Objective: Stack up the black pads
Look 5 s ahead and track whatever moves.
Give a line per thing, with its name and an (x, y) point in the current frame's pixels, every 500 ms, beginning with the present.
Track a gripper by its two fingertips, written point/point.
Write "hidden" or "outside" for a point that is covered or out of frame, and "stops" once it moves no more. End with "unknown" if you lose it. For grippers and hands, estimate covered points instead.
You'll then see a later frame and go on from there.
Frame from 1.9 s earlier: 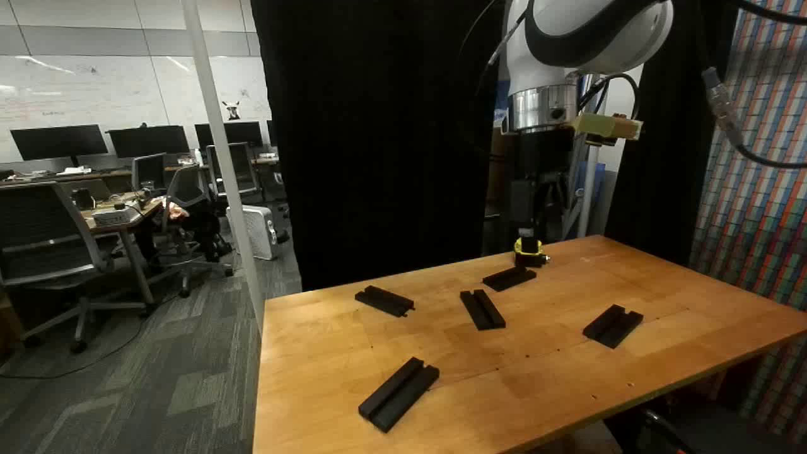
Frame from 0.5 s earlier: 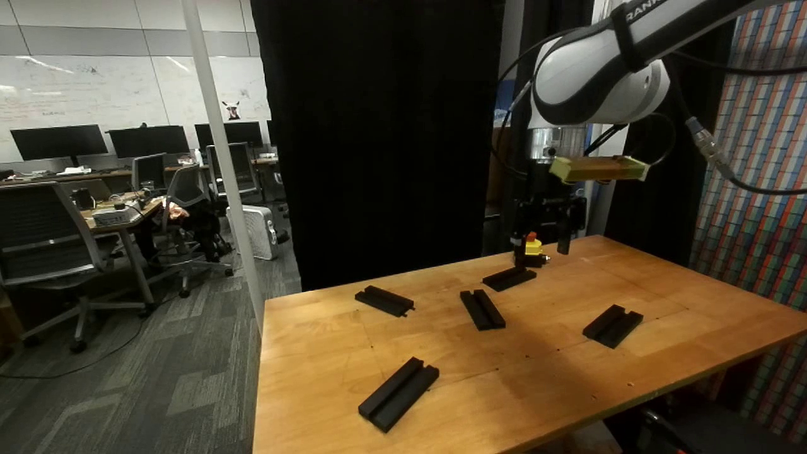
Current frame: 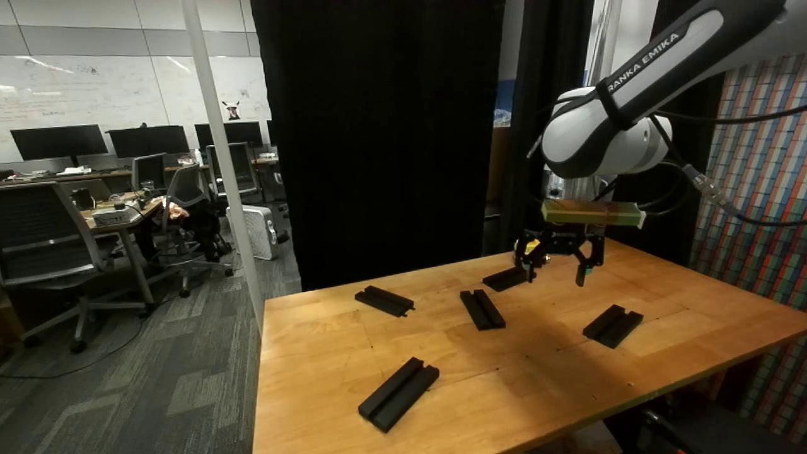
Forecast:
black grooved pad: (613, 325) (613, 325) (613, 325) (613, 325) (613, 325) (613, 325) (613, 325) (613, 325) (609, 324) (594, 315) (550, 280)
gripper: (578, 283)/(532, 281) (616, 313)/(567, 302) (634, 323)/(590, 304) (637, 330)/(604, 308) (628, 322)/(597, 302) (625, 322)/(588, 303) (629, 329)/(589, 311) (630, 339)/(590, 321) (620, 339)/(588, 325) (608, 328)/(578, 317) (562, 284)/(533, 279)

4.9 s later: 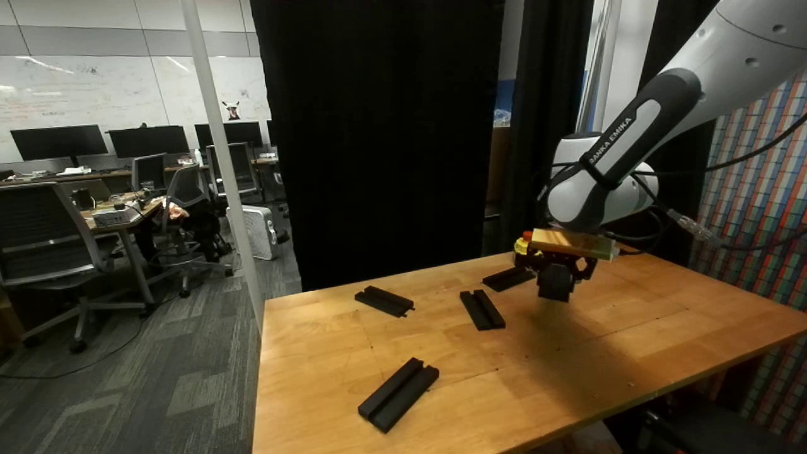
black grooved pad: (556, 281) (510, 269) (500, 279) (492, 289) (484, 300) stops
gripper: (570, 289)/(540, 284) (522, 273)/(495, 270) (511, 289)/(485, 289) (503, 299)/(478, 300) (498, 301)/(473, 304) (502, 306)/(477, 309) (501, 309)/(477, 312) (497, 308)/(473, 311) (498, 309)/(473, 312) (499, 310)/(475, 313) (504, 307)/(470, 310)

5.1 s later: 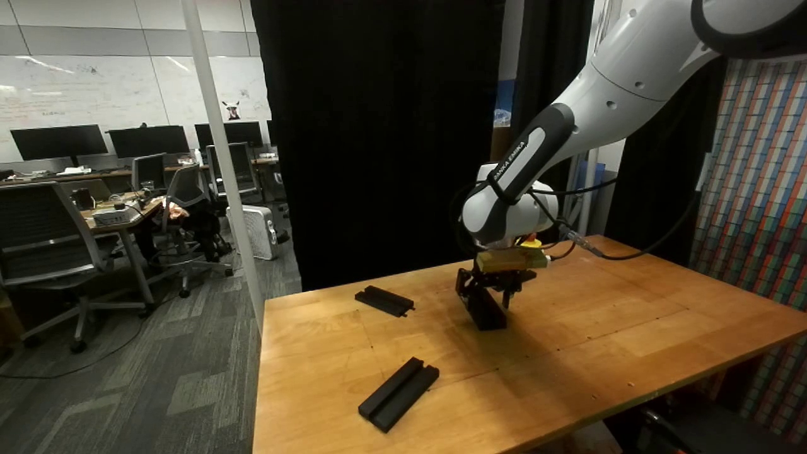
black grooved pad: (509, 277) (509, 277) (509, 277) (509, 277) (509, 277) (509, 277) (509, 277) (508, 277) (504, 276) (491, 260) (481, 257)
gripper: (504, 306)/(470, 309) (507, 278)/(471, 275) (515, 270)/(482, 263) (512, 285)/(487, 273) (510, 283)/(490, 269) (512, 282)/(491, 270) (516, 283)/(494, 271) (514, 285)/(494, 275) (510, 283)/(493, 276) (501, 267)/(481, 260) (493, 261)/(469, 258)

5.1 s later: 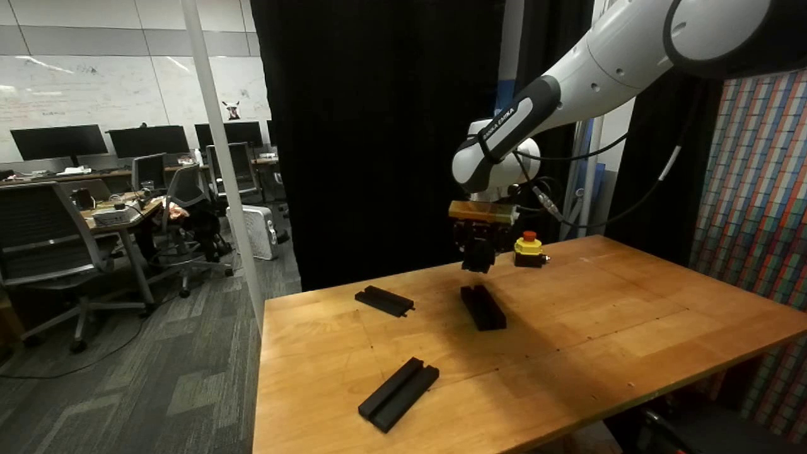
black grooved pad: (479, 257) (483, 275) (485, 287) (483, 292) (482, 296) stops
gripper: (493, 263)/(468, 260) (495, 280)/(470, 282) (497, 288)/(473, 292) (494, 292)/(471, 296) (494, 298)/(471, 303) stops

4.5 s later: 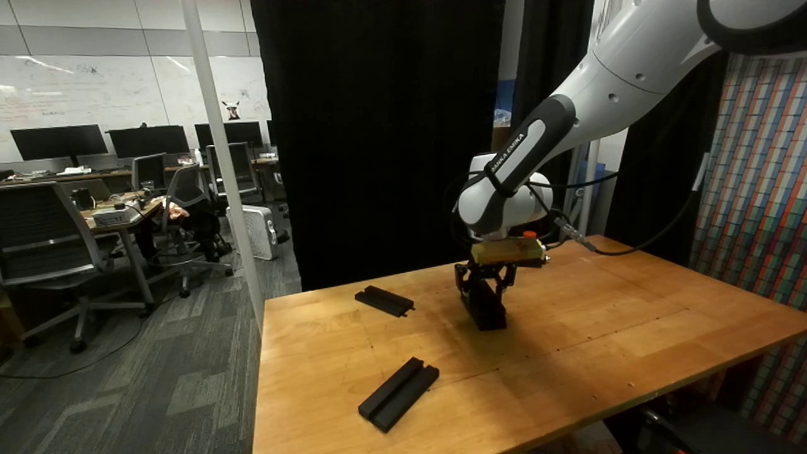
gripper: (497, 301)/(472, 304) (501, 297)/(466, 301) (485, 270)/(452, 277) (445, 260)/(417, 272) (430, 275)/(409, 291) (421, 288)/(401, 306) (403, 284)/(383, 303) (398, 293)/(378, 311) stops

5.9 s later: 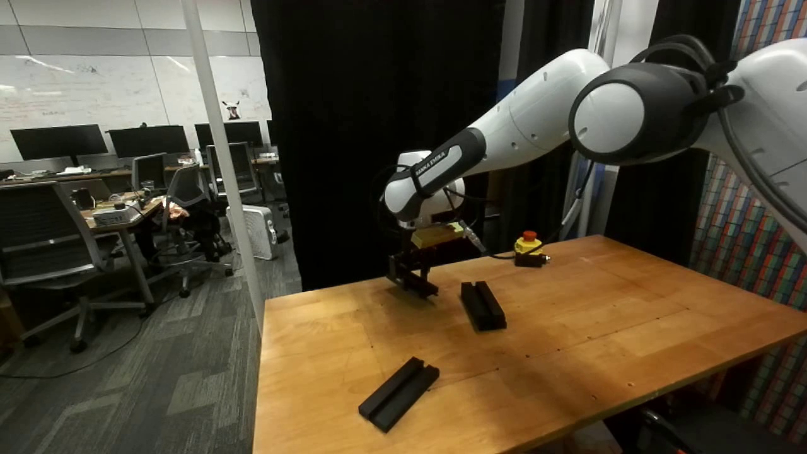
black grooved pad: (412, 282) (428, 280) (444, 277) (461, 280) (472, 286) (476, 290) (477, 291) stops
gripper: (423, 282)/(405, 289) (445, 283)/(423, 287) (456, 277)/(433, 281) (474, 278)/(450, 282) (484, 286)/(460, 289) (490, 292)/(465, 295) stops

